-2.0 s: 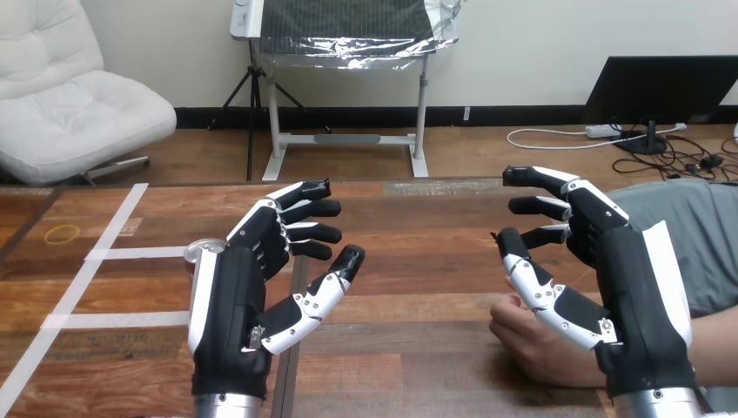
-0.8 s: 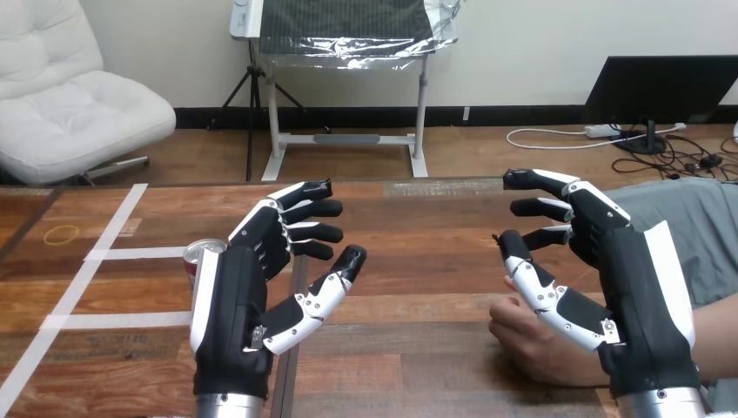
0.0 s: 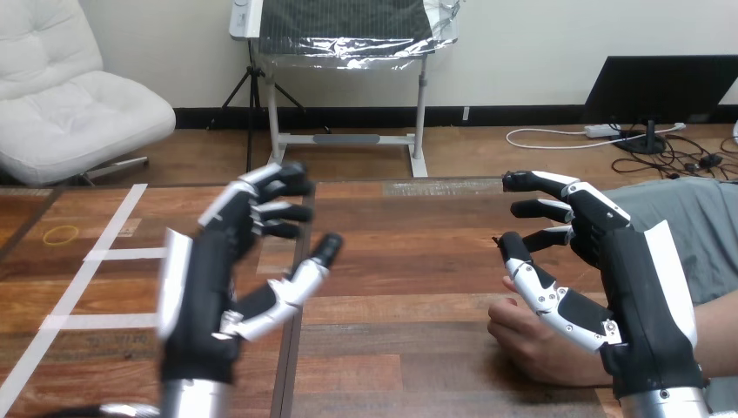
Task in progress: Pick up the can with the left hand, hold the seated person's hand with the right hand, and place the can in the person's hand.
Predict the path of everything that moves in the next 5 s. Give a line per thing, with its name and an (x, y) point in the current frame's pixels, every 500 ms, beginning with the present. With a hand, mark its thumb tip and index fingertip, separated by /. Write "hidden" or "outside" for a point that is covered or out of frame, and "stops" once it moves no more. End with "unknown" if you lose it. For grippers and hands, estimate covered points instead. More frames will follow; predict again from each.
left robot hand: (336, 238)/(307, 173) (285, 234)/(256, 150) (247, 229)/(217, 128) (241, 222)/(214, 116) (239, 235)/(211, 133) (253, 257)/(229, 165) (272, 281)/(252, 199) (277, 278)/(256, 199) (274, 264)/(249, 182) (273, 253)/(250, 164) (279, 249)/(253, 159)
right robot hand: (504, 237)/(505, 181) (502, 235)/(504, 179) (501, 232)/(502, 176) (500, 232)/(502, 176) (499, 235)/(500, 179) (496, 237)/(497, 183) (494, 240)/(494, 186) (494, 241)/(494, 189) (496, 241)/(495, 191) stops

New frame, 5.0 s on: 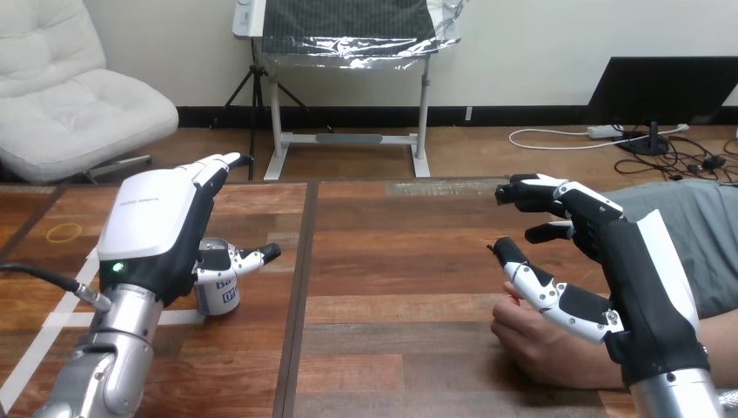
left robot hand: (279, 249)/(253, 159) (278, 251)/(255, 162) (280, 259)/(262, 174) (277, 259)/(261, 177) (276, 251)/(256, 174) (273, 246)/(251, 171) (268, 248)/(246, 173) (261, 255)/(238, 181) (258, 263)/(231, 191) (265, 271)/(234, 204) (268, 279)/(233, 218)
right robot hand: (498, 242)/(497, 194) (496, 240)/(495, 193) (494, 242)/(491, 195) (491, 247)/(487, 201) (488, 251)/(485, 205) (486, 254)/(483, 208) (485, 255)/(482, 208) (485, 254)/(480, 207) (484, 256)/(478, 210) stops

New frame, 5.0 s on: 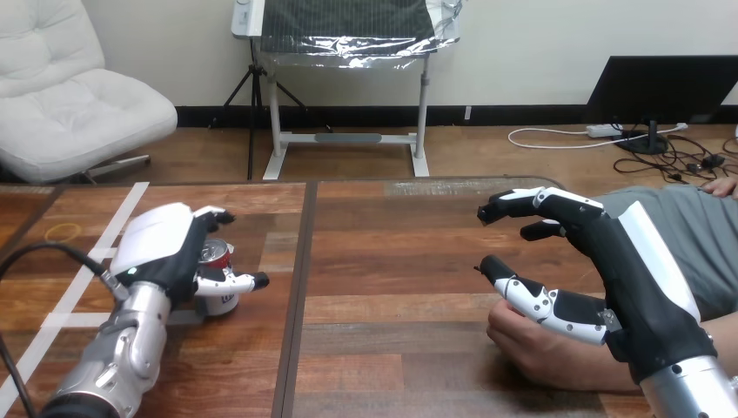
left robot hand: (268, 279)/(233, 218) (263, 283)/(226, 227) (262, 288)/(223, 232) (264, 290)/(226, 234) (259, 294)/(227, 239) (251, 295)/(230, 243) (246, 292)/(233, 245) (248, 290)/(235, 246) stops

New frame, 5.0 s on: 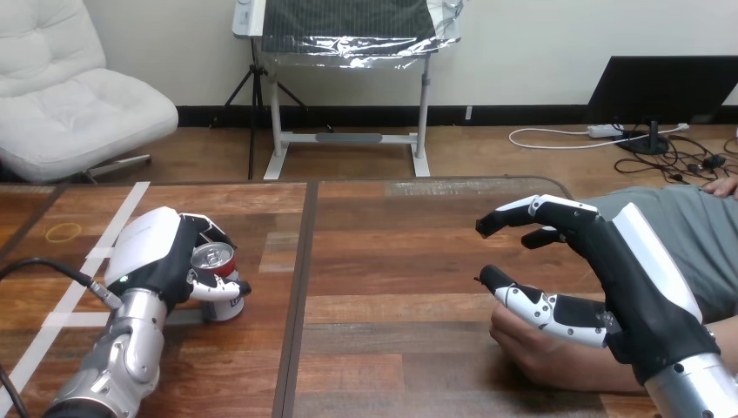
red and white can: (218, 283) (220, 282) (228, 273) (242, 251) (264, 227) (280, 215) (296, 209) (314, 202) (330, 204) (338, 206) (339, 205)
left robot hand: (250, 288)/(236, 247) (253, 288)/(239, 247) (260, 278)/(244, 237) (276, 256)/(258, 214) (299, 236)/(281, 188) (314, 225)/(299, 178) (330, 220)/(314, 172) (348, 212)/(331, 165) (366, 215)/(348, 166) (374, 215)/(356, 169) (375, 215)/(358, 169)
right robot hand: (483, 270)/(477, 229) (483, 270)/(477, 229) (483, 270)/(479, 229) (483, 270)/(479, 229) (484, 271)/(480, 229) (483, 272)/(480, 227) (489, 286)/(489, 224) (512, 305)/(509, 219) (562, 338)/(545, 223) (620, 359)/(597, 249) (638, 376)/(606, 268)

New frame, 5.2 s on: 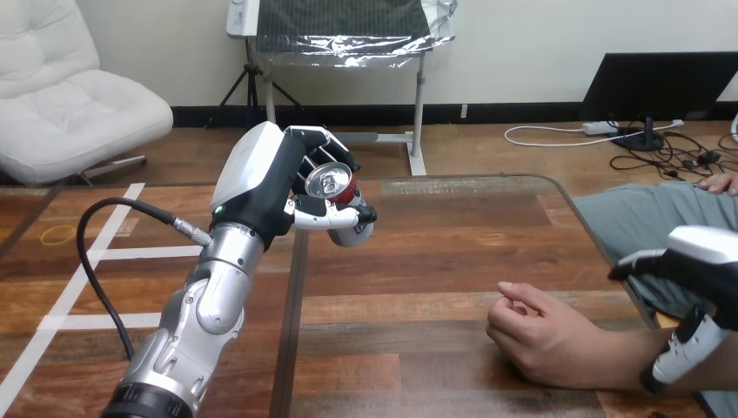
right robot hand: (646, 383)/(610, 276) (662, 404)/(616, 305) (666, 409)/(619, 314) (671, 415)/(622, 323) (674, 416)/(625, 329) (675, 416)/(628, 330) (675, 416)/(630, 330) (672, 411)/(633, 331) (667, 410)/(636, 333) (662, 415)/(636, 338) (661, 416)/(635, 339)
human hand on the left: (499, 284)/(509, 301) (498, 285)/(507, 301) (498, 286)/(507, 302) (498, 286)/(507, 302) (498, 286)/(507, 303) (498, 286)/(507, 303) (498, 286)/(507, 303) (498, 287)/(507, 303) (497, 289)/(507, 304) (498, 287)/(503, 303) (500, 282)/(491, 302)

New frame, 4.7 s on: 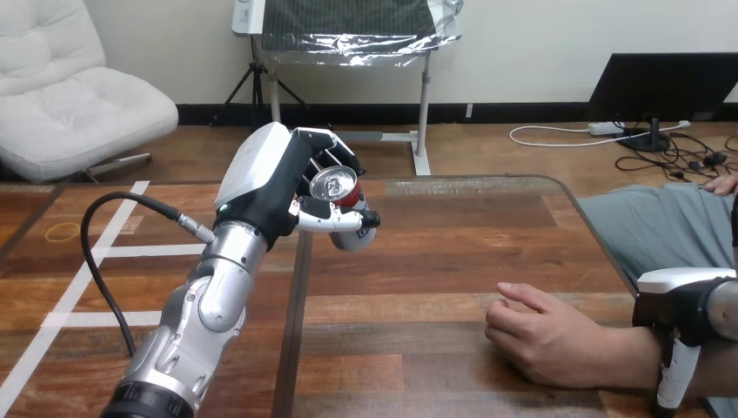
red and white can: (344, 209) (343, 210) (343, 211) (344, 212) (345, 214) (346, 216) (357, 219) (383, 224) (416, 228) (449, 233) (471, 234)
left robot hand: (379, 218)/(363, 172) (378, 219)/(363, 173) (379, 220)/(364, 174) (380, 221)/(365, 175) (381, 223)/(365, 178) (382, 224)/(366, 180) (393, 227)/(377, 183) (417, 230)/(402, 188) (450, 233)/(434, 191) (485, 236)/(467, 194) (507, 240)/(487, 198)
right robot hand: (661, 416)/(635, 339) (661, 416)/(635, 339) (661, 416)/(635, 339) (660, 416)/(635, 339) (660, 416)/(635, 339) (659, 416)/(634, 339) (658, 415)/(634, 337) (655, 412)/(633, 335) (651, 401)/(634, 326) (644, 388)/(630, 312) (636, 372)/(622, 296)
human hand on the left: (499, 285)/(502, 303) (500, 279)/(483, 301) (503, 276)/(478, 299) (503, 274)/(476, 301) (502, 274)/(479, 310) (500, 275)/(482, 319) (503, 270)/(485, 322) (512, 258)/(491, 316) (521, 241)/(457, 308) (521, 223)/(435, 292) (508, 207)/(439, 264)

